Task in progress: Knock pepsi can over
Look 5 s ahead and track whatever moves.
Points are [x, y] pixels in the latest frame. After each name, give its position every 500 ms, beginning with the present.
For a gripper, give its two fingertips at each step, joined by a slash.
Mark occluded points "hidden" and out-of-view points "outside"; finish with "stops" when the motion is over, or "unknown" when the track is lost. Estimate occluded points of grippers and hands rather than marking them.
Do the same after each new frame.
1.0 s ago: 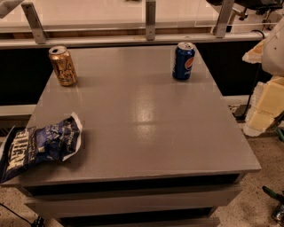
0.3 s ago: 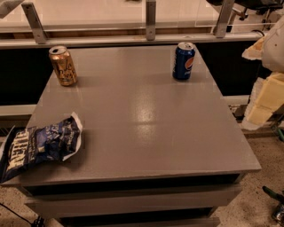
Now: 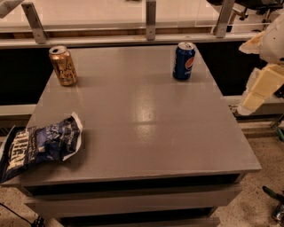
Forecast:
white gripper with yellow fingers: [241, 111]/[240, 49] [229, 93]/[231, 39] [219, 81]/[225, 29] [217, 80]/[225, 29] [212, 75]/[224, 30] [204, 71]/[217, 34] [197, 70]/[211, 39] [191, 71]/[205, 42] [185, 73]/[199, 44] [181, 76]/[194, 48] [176, 77]/[190, 51]

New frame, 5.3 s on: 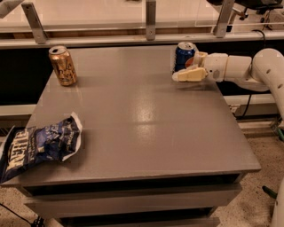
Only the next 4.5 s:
blue Pepsi can: [183, 62] [183, 62] [184, 62] [183, 58] [182, 54] [180, 56] [177, 59] [175, 63] [182, 76] [190, 88]
white gripper with yellow fingers: [173, 77]/[187, 53] [172, 73]/[182, 59] [173, 71]/[181, 60] [175, 69]/[181, 56] [178, 67]/[179, 52] [179, 70]/[177, 52] [180, 72]/[176, 53] [180, 76]/[174, 56] [187, 84]/[170, 54] [194, 91]/[166, 51]

